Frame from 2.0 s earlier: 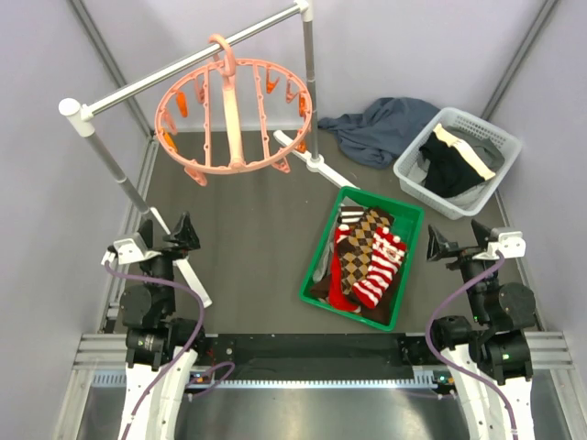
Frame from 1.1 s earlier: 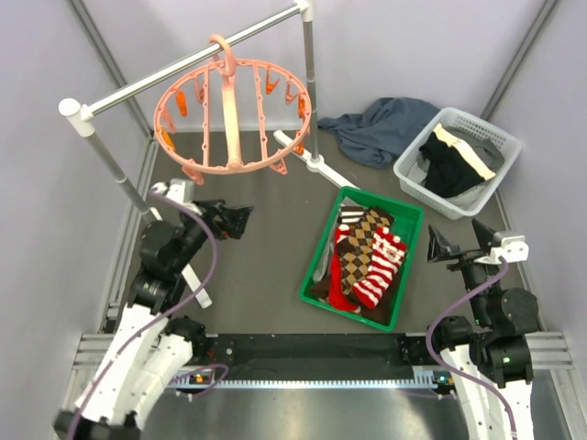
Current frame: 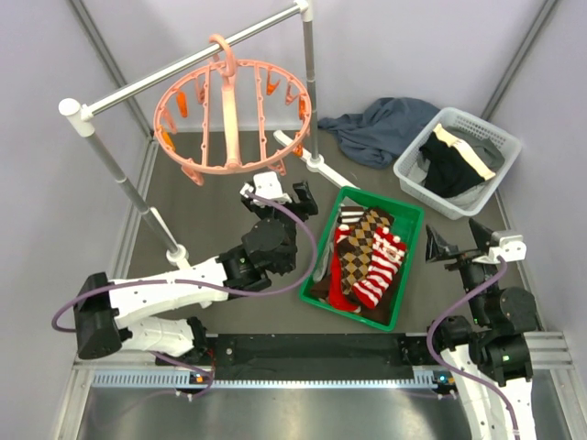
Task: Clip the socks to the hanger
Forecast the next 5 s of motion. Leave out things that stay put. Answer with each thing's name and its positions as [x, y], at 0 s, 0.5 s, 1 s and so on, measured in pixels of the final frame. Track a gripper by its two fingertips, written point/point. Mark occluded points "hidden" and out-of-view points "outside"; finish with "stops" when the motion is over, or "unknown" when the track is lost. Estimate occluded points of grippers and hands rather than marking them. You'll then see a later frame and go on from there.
robot's left gripper: [272, 185]/[303, 179] [264, 168]/[289, 160] [265, 163]/[283, 157] [269, 159]/[281, 156] [272, 161]/[281, 159] [260, 172]/[269, 169] [259, 177]/[267, 175] [262, 177]/[270, 175] [262, 177]/[270, 176] [263, 178]/[271, 176] [271, 177]/[279, 176]
robot's right gripper: [429, 222]/[469, 217] [429, 223]/[469, 217] [428, 223]/[468, 217] [428, 223]/[467, 217] [424, 225]/[463, 217] [390, 228]/[420, 223] [383, 238]/[410, 248] [384, 237]/[399, 244] [385, 245]/[395, 251] [384, 243]/[390, 247] [392, 241]/[393, 241]

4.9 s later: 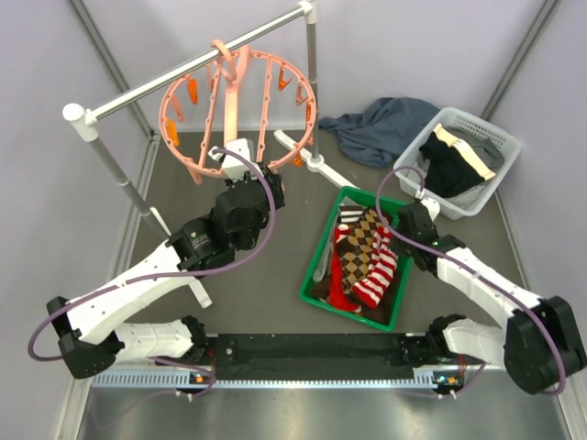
round pink clip hanger: [237, 113] [243, 111] [248, 109] [250, 110] [251, 111] [253, 111] [257, 111] [238, 112] [238, 105] [232, 103] [237, 97]
red and white striped sock: [380, 265] [381, 256] [355, 246] [338, 237] [322, 229] [317, 220] [316, 222] [292, 201] [284, 174] [294, 189] [286, 176]
robot's left gripper: [270, 177]/[278, 176] [279, 176]/[286, 175] [283, 176]/[291, 175] [287, 177]/[294, 176] [285, 177]/[293, 176] [286, 178]/[293, 178] [288, 180]/[295, 180] [273, 187]/[305, 187] [240, 182]/[276, 177] [219, 174]/[253, 165] [211, 171]/[244, 162]
robot's right gripper: [391, 242]/[392, 243] [386, 229]/[386, 229] [342, 224]/[342, 224] [315, 213]/[316, 213] [307, 207]/[307, 206] [304, 199]/[304, 199] [302, 198]/[302, 198] [297, 200]/[304, 190] [300, 191]/[318, 170] [307, 171]/[326, 150] [297, 163]/[313, 140]

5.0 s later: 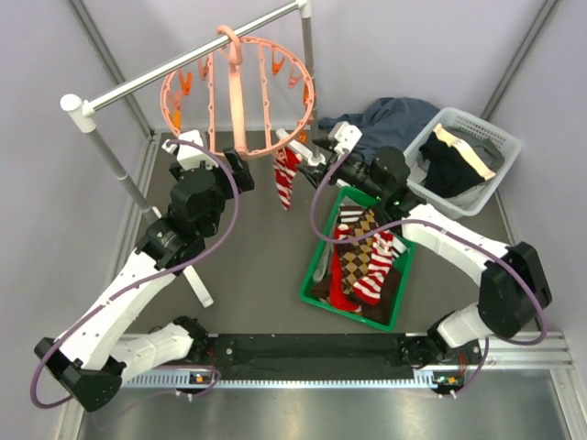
round pink clip hanger: [238, 96] [240, 97] [240, 97] [240, 97] [249, 105] [252, 108] [249, 108] [248, 107] [247, 105] stops
red and white striped sock: [285, 174] [268, 186] [286, 186] [284, 188] [269, 187] [255, 199] [254, 203] [250, 207] [246, 204] [254, 210] [242, 203]
robot's left gripper: [210, 171]/[243, 162] [201, 170]/[235, 161] [200, 171]/[234, 161] [201, 171]/[235, 161] [199, 169]/[234, 160] [195, 172]/[229, 163] [210, 179]/[237, 170] [241, 176]/[255, 170] [250, 174]/[257, 171] [251, 176]/[257, 174] [252, 171]/[252, 171]
robot's right gripper: [296, 163]/[312, 141] [291, 154]/[305, 133] [290, 152]/[301, 136] [292, 150]/[295, 145] [288, 161]/[291, 156] [273, 178]/[276, 173] [266, 181]/[270, 178] [265, 180]/[270, 178] [261, 183]/[265, 180] [260, 184]/[265, 181] [257, 191]/[269, 184]

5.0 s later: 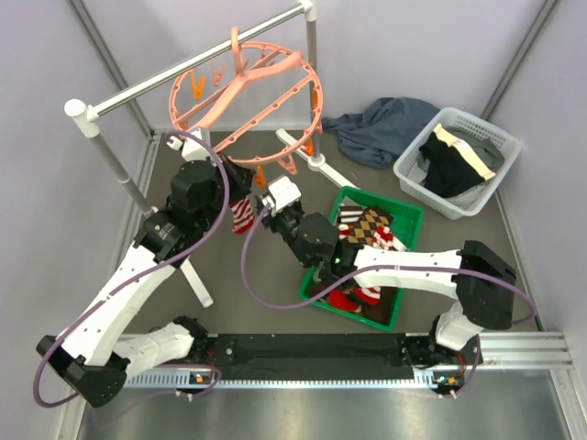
robot's left gripper: [252, 171]/[252, 171] [249, 167]/[249, 167] [251, 166]/[251, 166] [251, 167]/[251, 167] [248, 166]/[251, 165] [242, 169]/[262, 164] [247, 165]/[259, 163] [252, 161]/[252, 161] [253, 164]/[254, 164] [251, 164]/[252, 164] [256, 165]/[257, 165]
robot's right gripper: [256, 194]/[270, 186] [257, 197]/[275, 179] [251, 199]/[262, 183] [253, 187]/[260, 178] [256, 178]/[257, 177] [256, 178]/[257, 177] [256, 178]/[257, 177] [254, 184]/[262, 176] [302, 212]/[321, 201] [377, 236]/[391, 239] [375, 236]/[384, 240]

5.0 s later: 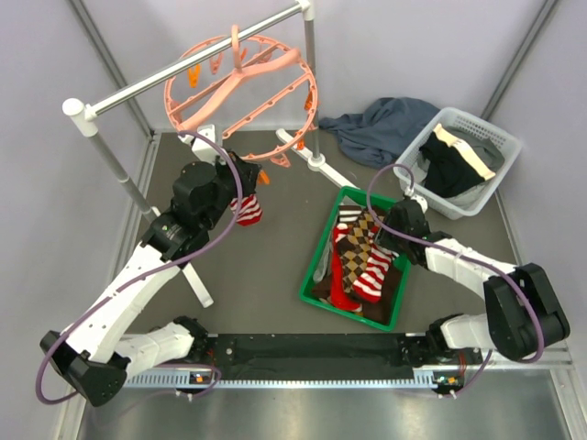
red and white striped sock: [377, 265] [377, 264] [370, 251] [332, 227] [294, 221] [286, 214] [284, 208] [283, 204] [282, 202] [277, 199] [262, 188]
robot's left gripper: [257, 165]/[257, 165] [259, 166]/[259, 166] [260, 165]/[261, 165] [265, 164]/[266, 164] [268, 163]/[268, 163] [271, 163]/[272, 163] [271, 163]/[272, 163] [271, 164]/[272, 164] [262, 166]/[281, 169] [243, 161]/[274, 160] [236, 160]/[267, 157]
robot's right gripper: [375, 236]/[383, 240] [381, 237]/[381, 237] [379, 221]/[380, 221] [324, 201]/[324, 201] [290, 201]/[290, 201] [281, 195]/[281, 195] [279, 188]/[279, 188] [280, 186]/[280, 185] [278, 181]/[278, 181] [274, 179]/[284, 168] [287, 175]/[298, 160]

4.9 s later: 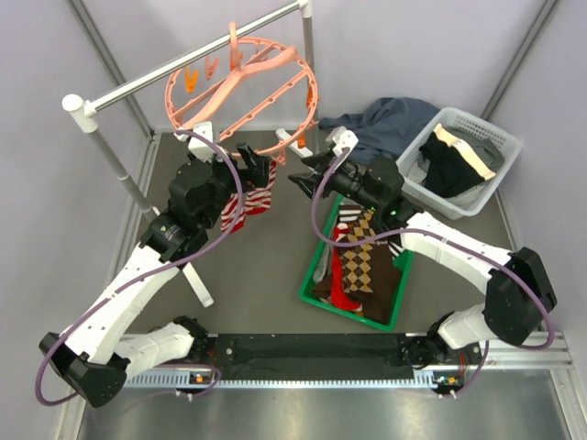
round pink clip hanger: [241, 96] [241, 96] [242, 97] [243, 98] [247, 102] [243, 109] [238, 116] [238, 115] [239, 114] [239, 112] [239, 106]
red and white striped sock: [234, 201] [239, 195] [239, 195] [240, 193] [240, 188] [226, 198] [210, 204] [213, 205] [215, 206] [216, 205] [220, 201]
red and white striped sock: [261, 187] [262, 191] [262, 194] [266, 196] [268, 194] [247, 204] [236, 209] [232, 206] [230, 204] [237, 210] [237, 203]
robot's left gripper: [236, 160]/[267, 157] [236, 160]/[267, 157] [235, 162]/[266, 159] [235, 162]/[266, 159] [233, 160]/[265, 157] [206, 161]/[240, 156] [198, 174]/[229, 173] [239, 184]/[262, 185] [240, 179]/[260, 177] [245, 177]/[259, 174] [254, 173]/[254, 173]
robot's right gripper: [289, 174]/[301, 160] [276, 174]/[285, 158] [277, 166]/[286, 151] [275, 163]/[277, 158] [276, 164]/[279, 161] [258, 177]/[261, 173] [250, 184]/[253, 180] [250, 188]/[252, 184] [247, 194]/[250, 191] [250, 191]/[253, 187] [253, 193]/[257, 187]

